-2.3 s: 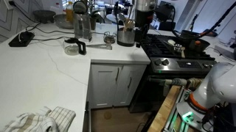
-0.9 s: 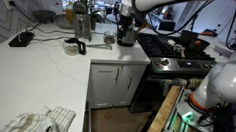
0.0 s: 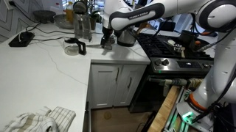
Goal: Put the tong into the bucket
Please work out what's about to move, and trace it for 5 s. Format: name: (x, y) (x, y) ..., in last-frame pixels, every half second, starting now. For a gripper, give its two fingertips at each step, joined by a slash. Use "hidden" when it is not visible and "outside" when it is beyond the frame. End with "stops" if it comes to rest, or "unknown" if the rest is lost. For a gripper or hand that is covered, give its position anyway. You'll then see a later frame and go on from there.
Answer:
metal tongs: (101, 46) (101, 46) (101, 46) (101, 46) (101, 46) (100, 41) (105, 34) (115, 24) (130, 15) (137, 13) (138, 14)
gripper: (107, 41)/(103, 47) (102, 42)/(98, 48) (99, 44)/(95, 50) (97, 46)/(95, 49) (97, 47)/(97, 47) (96, 43)/(96, 43) (100, 35)/(100, 35) (109, 24)/(109, 24) (126, 12)/(126, 12) (135, 7)/(135, 7) (134, 10)/(134, 10)

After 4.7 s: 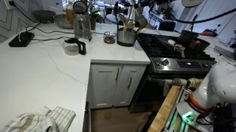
metal tongs: (138, 13) (138, 15) (136, 16) (133, 17) (131, 19) (131, 20) (132, 16) (134, 14) (135, 16) (134, 22) (134, 27)
gripper: (134, 7)/(134, 7) (135, 11)/(135, 11) (133, 13)/(133, 13) (130, 15)/(130, 16) (129, 17)/(129, 17) (129, 17)/(129, 17) (131, 12)/(131, 12) (132, 7)/(132, 7) (134, 13)/(134, 13) (135, 25)/(135, 25) (133, 26)/(133, 26)

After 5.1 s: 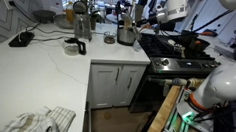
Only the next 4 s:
metal tongs: (134, 28) (135, 25) (135, 22) (133, 24) (130, 27) (131, 30) (131, 32) (132, 34) (132, 34)
gripper: (132, 25)/(132, 25) (133, 21)/(133, 21) (135, 18)/(134, 18) (130, 20)/(130, 20) (128, 25)/(128, 25) (128, 27)/(128, 27) (130, 24)/(129, 25) (138, 23)/(136, 24) (148, 26)/(145, 29)

